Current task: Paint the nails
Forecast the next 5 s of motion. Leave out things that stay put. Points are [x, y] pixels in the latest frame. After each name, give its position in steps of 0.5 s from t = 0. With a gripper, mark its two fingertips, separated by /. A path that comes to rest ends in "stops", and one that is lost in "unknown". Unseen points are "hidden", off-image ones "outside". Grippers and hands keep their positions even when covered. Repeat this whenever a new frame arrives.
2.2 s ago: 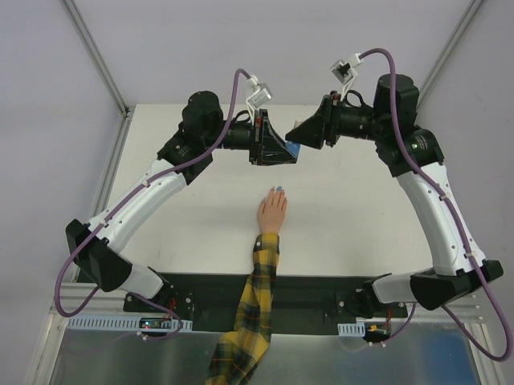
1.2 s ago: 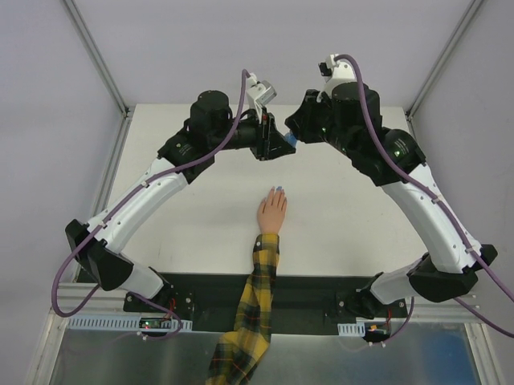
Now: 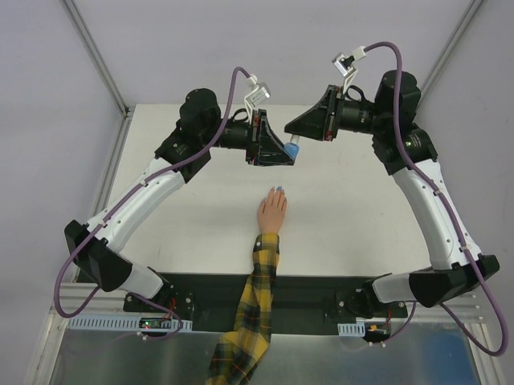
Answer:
blue nail polish bottle with white cap: [293, 144] [287, 135] [286, 131] [288, 138] [287, 143] [285, 139] [279, 122] [283, 134] [284, 143] [284, 141] [288, 137]
robot's left gripper: [295, 153]/[295, 156] [294, 143]/[296, 146] [289, 139]/[290, 142] [292, 152]/[293, 155] [291, 157]/[291, 160] [287, 147]/[289, 149] [285, 134]/[288, 136] [288, 152]/[288, 154] [288, 155]/[288, 157] [285, 149]/[287, 151] [287, 139]/[289, 141]
robot's right gripper: [285, 128]/[286, 127] [286, 117]/[291, 117] [288, 128]/[308, 124] [280, 140]/[286, 131] [280, 134]/[281, 133] [277, 128]/[280, 127] [279, 126]/[303, 119] [283, 133]/[295, 121] [276, 130]/[278, 127] [276, 126]/[279, 125] [285, 128]/[302, 122]

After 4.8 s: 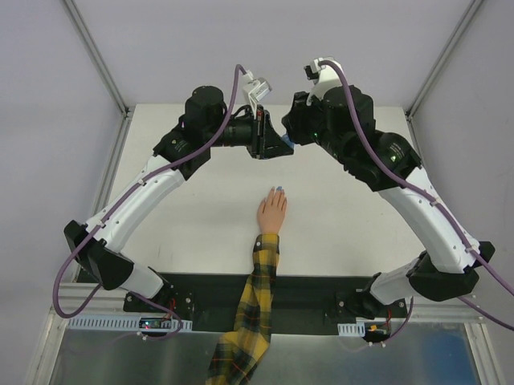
blue nail polish bottle with white cap: [288, 136] [288, 139] [288, 142] [288, 141] [284, 129] [285, 142] [286, 145] [287, 147] [286, 145] [285, 135] [279, 125]
robot's left gripper: [290, 142]/[293, 145] [288, 144]/[290, 146] [292, 153]/[292, 156] [290, 149]/[292, 151] [284, 139]/[287, 140] [288, 154]/[288, 155] [289, 157]/[289, 158] [289, 158]/[288, 160] [288, 157]/[288, 159] [286, 143]/[288, 145] [282, 135]/[285, 137]
robot's right gripper: [285, 119]/[291, 117] [284, 137]/[303, 123] [277, 129]/[278, 126] [279, 126]/[283, 125] [285, 122]/[309, 119] [285, 121]/[296, 114] [280, 134]/[282, 129] [293, 122]/[300, 114] [279, 132]/[283, 129] [279, 124]/[282, 124] [288, 117]/[306, 115]

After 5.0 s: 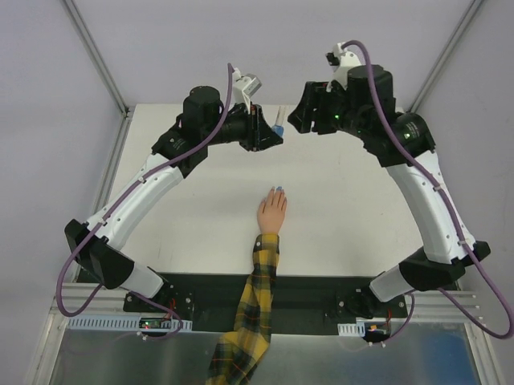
blue nail polish bottle with white cap: [279, 124] [289, 142] [290, 141] [284, 129] [283, 125] [293, 139] [290, 135] [287, 129] [283, 131] [283, 138] [284, 141]
robot's left gripper: [281, 136]/[284, 138] [292, 155]/[293, 157] [294, 152]/[294, 155] [287, 134]/[290, 137] [284, 134]/[287, 136] [297, 150]/[297, 153] [289, 144]/[291, 146] [286, 133]/[288, 136] [285, 138]/[287, 141] [286, 146]/[287, 149] [286, 148]/[287, 151]
robot's right gripper: [290, 117]/[310, 115] [281, 126]/[286, 123] [282, 130]/[282, 130] [279, 114]/[283, 113] [289, 118]/[312, 113] [283, 128]/[286, 124] [278, 126]/[282, 125] [283, 123]/[303, 117] [283, 134]/[297, 128] [283, 126]/[291, 124] [286, 127]/[287, 127]

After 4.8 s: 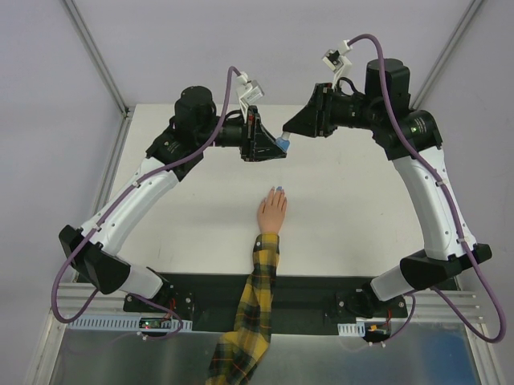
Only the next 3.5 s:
blue nail polish bottle with white cap: [284, 140] [292, 149] [325, 176] hidden hidden hidden hidden hidden
robot's left gripper: [286, 148]/[288, 151] [268, 138]/[276, 146] [236, 141]/[250, 151] [227, 144]/[244, 158] [226, 150]/[244, 166] stops
robot's right gripper: [284, 127]/[288, 125] [290, 131]/[291, 130] [331, 163]/[334, 163] [338, 169]/[341, 169] [332, 176]/[334, 176] [326, 182]/[328, 183] [322, 183]/[329, 185] [314, 182]/[334, 184]

